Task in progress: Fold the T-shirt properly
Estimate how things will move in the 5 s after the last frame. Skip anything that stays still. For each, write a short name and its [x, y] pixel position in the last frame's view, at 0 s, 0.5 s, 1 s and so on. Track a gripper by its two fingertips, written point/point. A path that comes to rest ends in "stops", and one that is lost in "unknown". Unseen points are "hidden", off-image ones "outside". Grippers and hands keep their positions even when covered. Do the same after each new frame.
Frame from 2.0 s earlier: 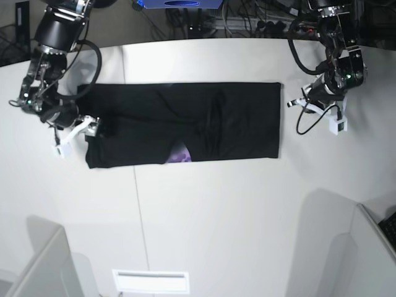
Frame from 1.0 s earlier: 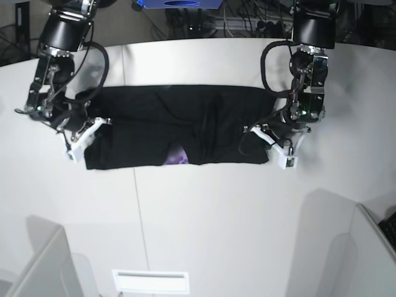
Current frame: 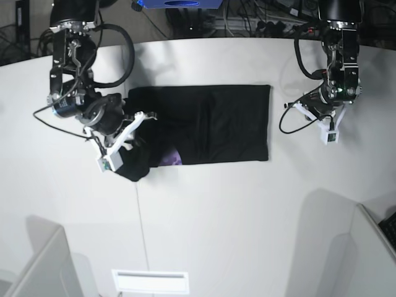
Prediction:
black T-shirt with sun print: [194, 127] [193, 130] [192, 133] [197, 134] [207, 131] [208, 130] [207, 130] [207, 129] [210, 128] [212, 126] [213, 126]
robot's left gripper: [303, 117]/[303, 117] [281, 126]/[281, 126] [243, 140]/[243, 140] [241, 140]/[241, 140] [272, 128]/[272, 128] [315, 112]/[315, 112] [317, 110]/[317, 110] [338, 105]/[337, 105] [338, 107]/[338, 107] [321, 108]/[321, 108] [299, 128]/[287, 134]
robot's right gripper: [145, 148]/[143, 148] [169, 153]/[166, 154] [168, 165]/[165, 165] [177, 166]/[174, 166] [204, 159]/[201, 159] [218, 149]/[216, 149] [221, 140]/[215, 140] [246, 135]/[228, 138] [280, 118]/[263, 126] [255, 136]/[241, 143] [148, 147]/[148, 147]

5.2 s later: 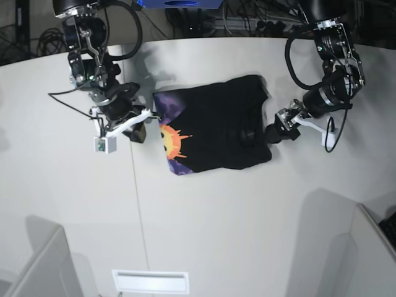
black T-shirt with sun print: [213, 126] [213, 126] [213, 124] [212, 120] [205, 112] [195, 105] [192, 108] [185, 113] [182, 116] [189, 119] [190, 121]
robot's left gripper: [287, 128]/[267, 142] [256, 134]/[231, 143] [241, 129]/[237, 131] [238, 129]/[234, 130] [216, 130]/[213, 127] [202, 134]/[199, 130] [188, 137]/[187, 132] [168, 136]/[169, 131] [170, 138]/[171, 133] [181, 146]/[181, 141] [180, 147]/[181, 142]
robot's right gripper: [141, 144]/[141, 144] [134, 144]/[134, 144] [102, 145]/[102, 144] [81, 136]/[81, 135] [68, 112]/[68, 112] [78, 99]/[78, 99] [80, 97]/[80, 97] [82, 94]/[82, 94] [82, 96]/[81, 96] stops

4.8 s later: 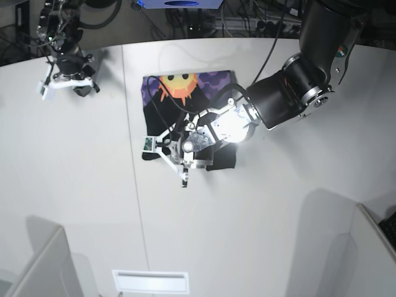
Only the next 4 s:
robot's left gripper: [181, 145]/[181, 140] [180, 174]/[183, 144] [186, 212]/[181, 196] [251, 138]/[251, 138] [231, 84]/[231, 83] [250, 36]/[250, 36] outside [253, 3]/[253, 3] [247, 13]/[247, 13]
robot's right gripper: [82, 98]/[81, 98] [82, 98]/[82, 98] [84, 101]/[84, 101] [80, 108]/[80, 108] [88, 99]/[87, 99] [93, 46]/[93, 46] outside outside [135, 8]/[135, 8]

